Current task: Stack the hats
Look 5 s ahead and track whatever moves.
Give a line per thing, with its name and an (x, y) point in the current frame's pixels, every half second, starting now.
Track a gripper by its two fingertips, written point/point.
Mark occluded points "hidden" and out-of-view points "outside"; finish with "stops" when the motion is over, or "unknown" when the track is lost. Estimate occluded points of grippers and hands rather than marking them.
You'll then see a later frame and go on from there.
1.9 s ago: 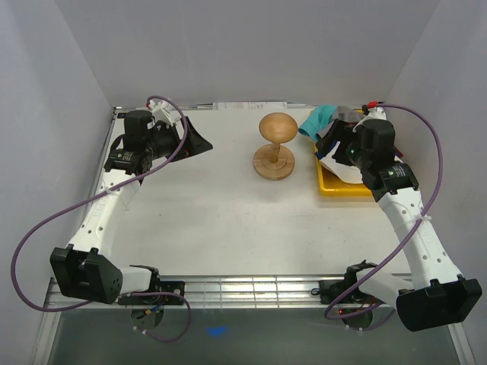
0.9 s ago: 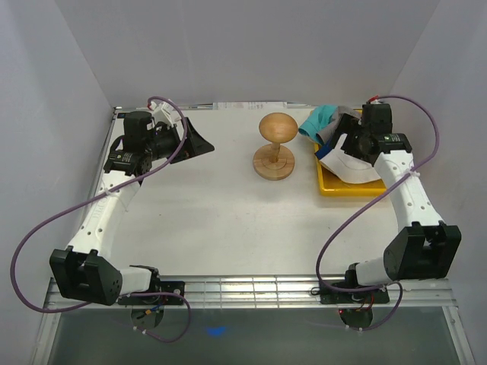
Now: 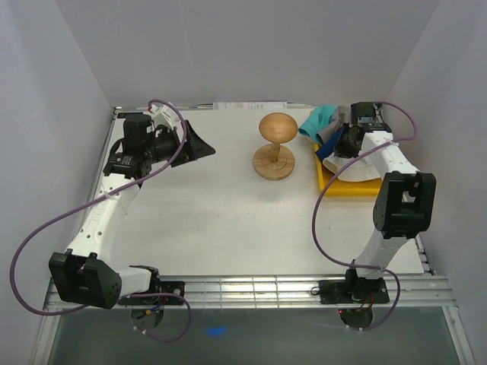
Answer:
white bucket hat: (357, 162) (359, 136) (350, 102) (323, 97) (298, 90) (295, 90) (287, 102) (278, 116) (274, 129) (278, 140) (276, 144)
robot's left gripper: (198, 156)/(214, 150) (202, 154)/(217, 148) (207, 148)/(219, 141) (222, 132)/(232, 122) (226, 129)/(235, 118) (228, 130)/(237, 118) (228, 132)/(238, 121) (232, 134)/(242, 123) (237, 141)/(246, 130) (240, 144)/(249, 133) (239, 148)/(249, 137)
robot's right gripper: (338, 155)/(338, 155) (353, 122)/(353, 122) (349, 84)/(349, 84) (322, 80)/(322, 80) (297, 84)/(297, 84) (297, 82)/(297, 82) (293, 94)/(293, 94) (282, 116)/(282, 116) (284, 143)/(284, 143) (290, 155)/(291, 155) (282, 160)/(299, 156)

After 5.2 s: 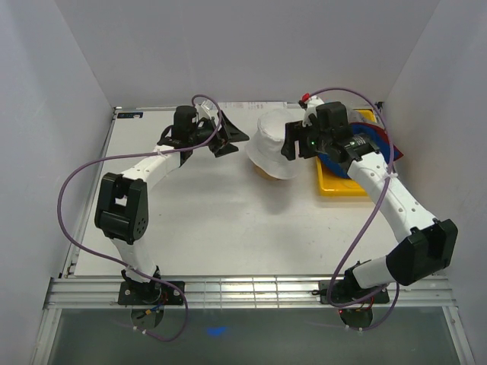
blue bucket hat: (355, 152) (355, 152) (355, 152) (355, 152) (355, 152) (355, 152) (355, 152) (357, 148) (352, 130) (343, 112) (329, 99)
robot's left gripper: (239, 148)/(248, 138) (238, 157)/(248, 147) (239, 161)/(247, 154) (241, 160)/(245, 156) (235, 165)/(240, 161) (221, 158)/(232, 152) (220, 152)/(231, 146) (224, 149)/(236, 142) (239, 136)/(250, 128) (268, 127)/(277, 118) (276, 113)/(280, 99)
robot's right gripper: (282, 151)/(301, 147) (278, 132)/(291, 131) (275, 135)/(284, 133) (268, 139)/(283, 135) (271, 130)/(287, 125) (331, 121)/(347, 123) (334, 143)/(345, 147) (344, 136)/(344, 136) (354, 105)/(354, 105) (347, 92)/(347, 92) (339, 77)/(339, 77)

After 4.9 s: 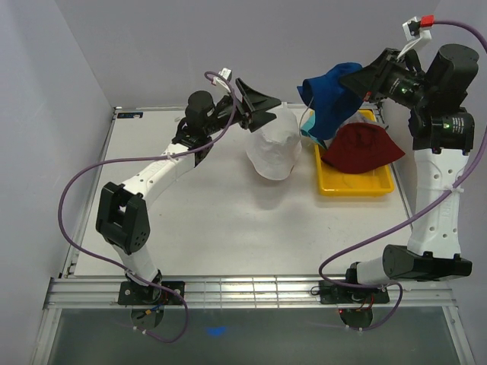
blue bucket hat: (330, 100) (324, 98) (319, 101) (315, 100) (314, 97) (315, 93) (306, 93) (298, 101) (288, 114) (283, 125) (278, 135)
robot's left gripper: (276, 114)/(280, 101) (284, 105)/(280, 87) (290, 101)/(284, 81) (293, 93)/(290, 82) (295, 82)/(295, 81) (298, 81)/(298, 81) (281, 80)/(281, 80) (276, 95)/(276, 95) (269, 110)/(269, 110) (260, 123)/(260, 123) (252, 134)/(252, 134)
robot's right gripper: (340, 77)/(340, 77) (335, 73)/(335, 73) (329, 80)/(329, 80) (327, 82)/(327, 82) (323, 82)/(323, 82) (328, 76)/(328, 76) (323, 79)/(323, 79) (308, 97)/(308, 97) (299, 110)/(299, 110) (290, 127)/(290, 127) (290, 132)/(295, 131)

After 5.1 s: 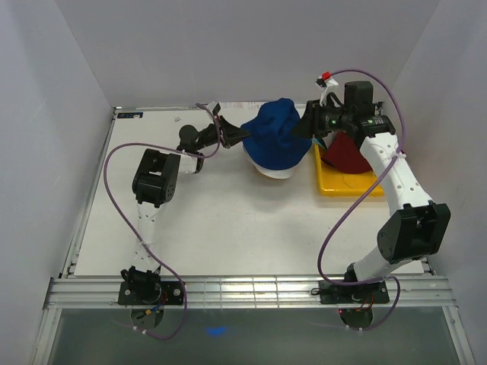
blue bucket hat: (277, 136) (276, 138) (275, 139) (275, 139) (275, 139) (274, 141) (274, 144) (273, 144) (270, 144) stops
robot's left gripper: (251, 134)/(251, 134) (250, 142)/(250, 142) (250, 142)/(250, 142) (250, 142)/(250, 142) (250, 142)/(250, 142) (249, 143)/(249, 143) (246, 145)/(246, 145) (245, 147)/(245, 147) (242, 152)/(242, 152) (238, 153)/(239, 146) (229, 148)/(231, 140)
robot's right gripper: (290, 132)/(296, 130) (308, 137)/(317, 140) (309, 145)/(318, 154) (308, 138)/(311, 150) (307, 136)/(307, 146) (305, 139)/(305, 141) (304, 151)/(304, 151) (306, 147)/(307, 147) (298, 144)/(300, 145) (299, 145)/(305, 148) (304, 138)/(312, 142)

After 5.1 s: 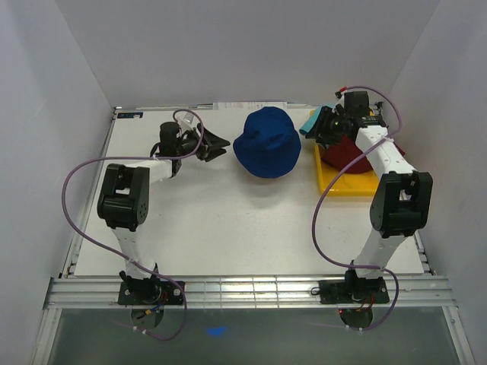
dark red bucket hat: (361, 149) (361, 149) (361, 150) (363, 136) (359, 116) (351, 107) (345, 107) (341, 109) (339, 112) (334, 113) (331, 113)
robot's left gripper: (226, 150)/(230, 143) (221, 146)/(225, 140) (219, 146)/(223, 141) (223, 146)/(228, 141) (242, 136)/(248, 130) (284, 110)/(290, 102) (298, 113)/(302, 103) (306, 119)/(307, 107) (309, 119)/(309, 106) (312, 103)/(311, 100) (315, 94)/(315, 94)
robot's right gripper: (307, 137)/(317, 141) (339, 134)/(351, 140) (336, 145)/(340, 147) (350, 132)/(350, 132) (365, 97)/(365, 97) (361, 87)/(361, 87) (352, 91)/(352, 91) (350, 93)/(350, 93) (347, 98)/(347, 98) (343, 103)/(343, 103) (336, 109)/(336, 109)

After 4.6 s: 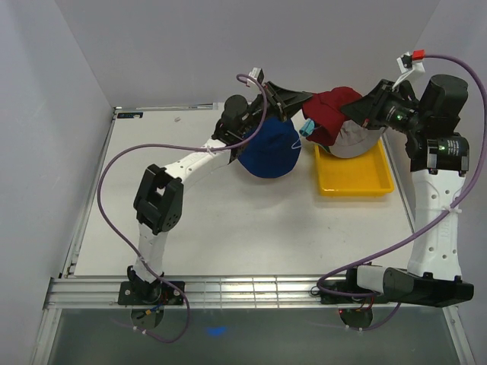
dark red bucket hat: (332, 113) (330, 113) (302, 105) (283, 109) (276, 116) (271, 121) (270, 120) stops
robot's left gripper: (312, 96)/(312, 95) (312, 92)/(312, 92) (285, 83)/(285, 83) (267, 91)/(267, 91) (255, 109)/(255, 109) (249, 116)/(249, 116) (244, 118)/(244, 118) stops
robot's right gripper: (340, 107)/(340, 107) (333, 109)/(333, 109) (306, 106)/(306, 106) (288, 114)/(288, 114) (278, 121)/(278, 121) (274, 135)/(276, 134) (278, 126)/(290, 124) (308, 124)/(317, 130) (298, 127)/(303, 138) (299, 125)/(299, 132) (300, 123)/(300, 123)

